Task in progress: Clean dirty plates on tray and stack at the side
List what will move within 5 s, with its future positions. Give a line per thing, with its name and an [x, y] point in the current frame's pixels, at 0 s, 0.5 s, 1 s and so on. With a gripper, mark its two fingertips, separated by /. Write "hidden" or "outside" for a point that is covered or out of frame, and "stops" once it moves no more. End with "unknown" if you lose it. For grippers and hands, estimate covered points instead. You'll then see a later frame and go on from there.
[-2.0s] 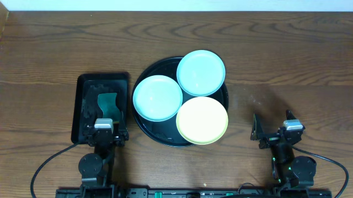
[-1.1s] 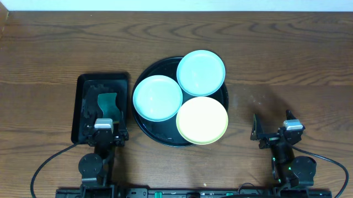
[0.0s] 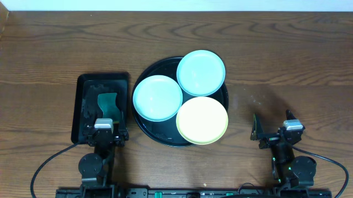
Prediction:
robot's right gripper: [256, 114]/[286, 110] [256, 114]/[286, 110] [256, 114]/[286, 110] [256, 114]/[286, 110] [256, 114]/[286, 110] [256, 114]/[286, 110] [256, 114]/[286, 110] [256, 114]/[286, 110] [256, 113]/[286, 110] [257, 113]/[286, 110] [261, 108]/[291, 105]

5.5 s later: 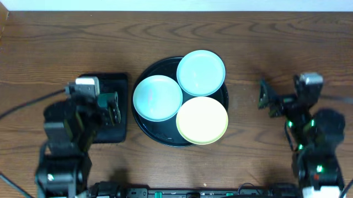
robot's left gripper: [92, 91]/[118, 93] [96, 85]/[121, 86] [102, 87]/[125, 87] [89, 91]/[113, 86] [84, 93]/[107, 87] [85, 94]/[108, 87] [85, 94]/[108, 87] [88, 97]/[109, 92] [103, 108]/[117, 105] [109, 109]/[117, 108] [112, 108]/[113, 108]
robot's right gripper: [262, 77]/[293, 74] [244, 66]/[270, 63] [218, 69]/[236, 68] [177, 75]/[197, 73] [174, 90]/[181, 90] [178, 92]/[183, 91] [180, 97]/[183, 96] stops

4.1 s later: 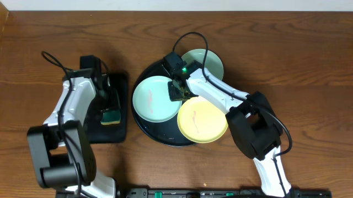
green and yellow sponge: [109, 108] [110, 108] [115, 104] [127, 94] [142, 100] [159, 101] [148, 100] [147, 100] [156, 101] [149, 99] [156, 98]
mint green plate: [200, 71] [200, 71] [199, 71] [198, 71] [197, 70] [197, 70] [196, 71] [195, 71] [193, 71] [192, 71] [190, 69]
robot's left gripper: [106, 110]/[118, 107] [111, 109]/[115, 108] [111, 107]/[112, 107] [124, 92]/[126, 91] [146, 103]/[147, 102] [163, 102]/[164, 102] [145, 102]/[146, 101] [148, 104]/[149, 103] [165, 100]/[166, 100] [148, 102]/[149, 102] [161, 101]/[162, 101]

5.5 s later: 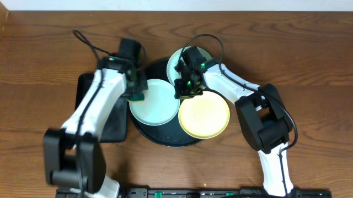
green and yellow sponge: [136, 87] [97, 88] [88, 88] [88, 88] [88, 88] [88, 88] [88, 88] [89, 88] [93, 86] [97, 85] [98, 84]
mint green plate: [154, 102] [155, 105] [157, 87] [160, 76] [162, 79] [176, 79] [208, 58] [262, 71] [261, 82] [257, 92] [256, 95]
robot's left gripper: [136, 88]/[138, 88] [96, 87]/[98, 86] [85, 87]/[86, 87] [86, 88]/[87, 87] [86, 88]/[87, 87] [86, 88]/[87, 87] [87, 87]/[88, 87] [88, 87]/[89, 86] [98, 82]/[99, 82] stops
robot's right gripper: [177, 97]/[177, 97] [177, 99]/[177, 99] [176, 76]/[176, 76] [174, 72]/[174, 72] [172, 74]/[172, 74] [182, 74]/[182, 74] [235, 53]/[235, 53] [294, 74]/[294, 74] [286, 95]/[286, 95] [277, 100]/[285, 103] [262, 78]/[273, 82]

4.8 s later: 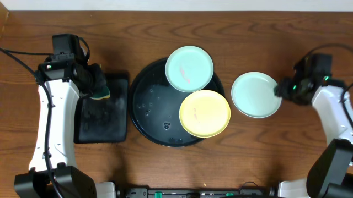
green and yellow sponge: [98, 84] [98, 84] [98, 84] [98, 84] [99, 84] [108, 83] [129, 89] [153, 99] [159, 109] [163, 108] [166, 110]
yellow plate: [205, 114] [205, 114] [204, 114] [204, 114] [188, 114] [171, 111] stops
robot's left gripper: [98, 82]/[99, 82] [98, 82]/[99, 82] [98, 82]/[99, 82] [98, 82]/[99, 82] [99, 82]/[100, 82] [108, 82]/[109, 81] [125, 84]/[127, 84] [154, 100]/[155, 100] [161, 114]/[163, 114] [174, 113]/[175, 113] [161, 113]/[162, 113]
robot's right gripper: [275, 86]/[286, 91] [230, 90]/[239, 89] [227, 103]/[231, 103] [227, 105]/[227, 105] [211, 107]/[211, 107] [195, 108]/[195, 108] [194, 109]/[194, 109] stops

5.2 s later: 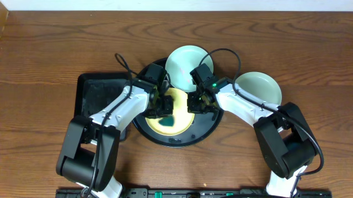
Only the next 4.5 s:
green and yellow sponge: [166, 111] [171, 105] [160, 105] [157, 103] [142, 101] [106, 100] [98, 105] stops
yellow plate: [170, 112] [169, 111] [168, 110] [168, 109] [168, 108] [172, 107] [186, 93] [195, 70] [198, 65] [187, 89]
robot's left gripper: [171, 115]/[172, 115] [171, 108]/[172, 108] [161, 116]/[163, 116] [169, 108]/[170, 108] [144, 101]/[145, 101] [96, 99]/[98, 99] [98, 103]/[99, 103] stops
robot's right gripper: [193, 109]/[193, 109] [192, 109]/[192, 109] [193, 109]/[193, 109] [193, 108]/[193, 108] [192, 108]/[192, 108] [194, 104]/[194, 104] [207, 86]/[207, 86] [212, 70]/[212, 70] [214, 66]/[214, 66] [206, 84]/[206, 84]

